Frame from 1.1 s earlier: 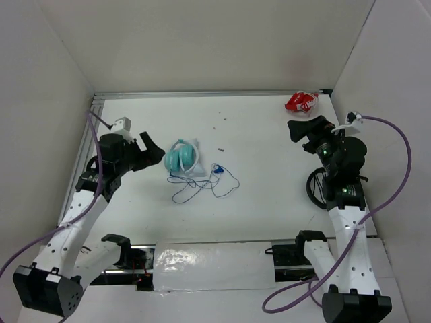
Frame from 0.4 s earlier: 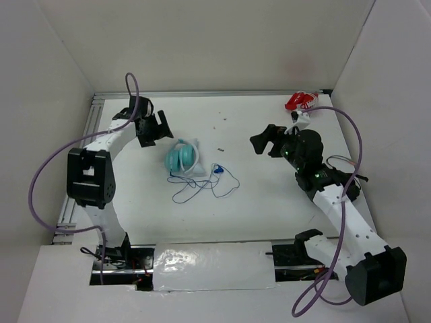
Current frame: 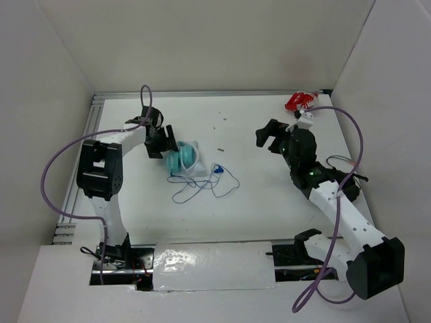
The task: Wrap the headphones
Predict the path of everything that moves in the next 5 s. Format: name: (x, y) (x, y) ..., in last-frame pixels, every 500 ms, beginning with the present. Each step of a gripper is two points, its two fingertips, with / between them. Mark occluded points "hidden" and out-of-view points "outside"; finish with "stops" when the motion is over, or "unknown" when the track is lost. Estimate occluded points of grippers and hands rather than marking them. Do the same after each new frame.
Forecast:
teal cat-ear headphones: (186, 159) (198, 156) (205, 147) (206, 109) (203, 80) (192, 76) (196, 82) (197, 87) (194, 112) (192, 153) (203, 167)
thin blue headphone cable: (204, 183) (209, 184) (209, 184) (211, 175) (211, 170) (211, 170) (211, 170) (210, 171) (212, 175) (215, 169) (217, 163)
robot's left gripper: (162, 157)/(177, 152) (178, 161)/(178, 161) (188, 141)/(189, 141) (187, 97)/(188, 97) (185, 73)/(187, 72) (173, 64)/(174, 64) (177, 74)/(178, 74) (180, 74)/(181, 74) (179, 92)/(181, 92) (176, 152)/(177, 152) (189, 161)/(191, 161)
robot's right gripper: (258, 131)/(278, 135) (257, 131)/(279, 136) (235, 141)/(256, 138) (235, 160)/(254, 150) (212, 159)/(227, 147) (194, 164)/(207, 153) (233, 144)/(252, 141) (208, 178)/(224, 165) (208, 159)/(208, 159) (243, 133)/(243, 133) (240, 118)/(240, 118)

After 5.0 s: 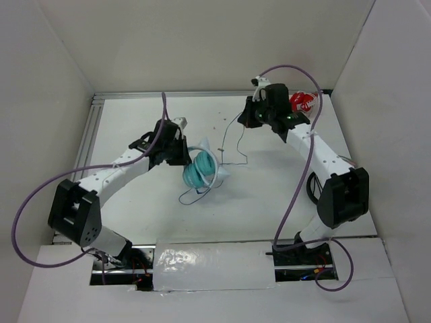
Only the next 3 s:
teal cat-ear headphones: (203, 167) (202, 154) (197, 146) (188, 141) (181, 135) (185, 127) (185, 123)
thin blue headphone cable: (217, 163) (210, 172) (205, 174) (207, 163) (208, 157) (204, 165) (202, 165)
robot's left gripper: (189, 161)/(190, 161) (183, 153)/(184, 152) (178, 148)/(179, 147) (161, 141)/(162, 140) (159, 138)/(161, 138) (170, 134)/(171, 133) (173, 124)/(173, 123)
robot's right gripper: (238, 120)/(238, 120) (206, 140)/(206, 140) (198, 170)/(198, 170) (225, 119)/(225, 119) (213, 125)/(213, 125) (190, 173)/(190, 172) (189, 175)/(191, 171)

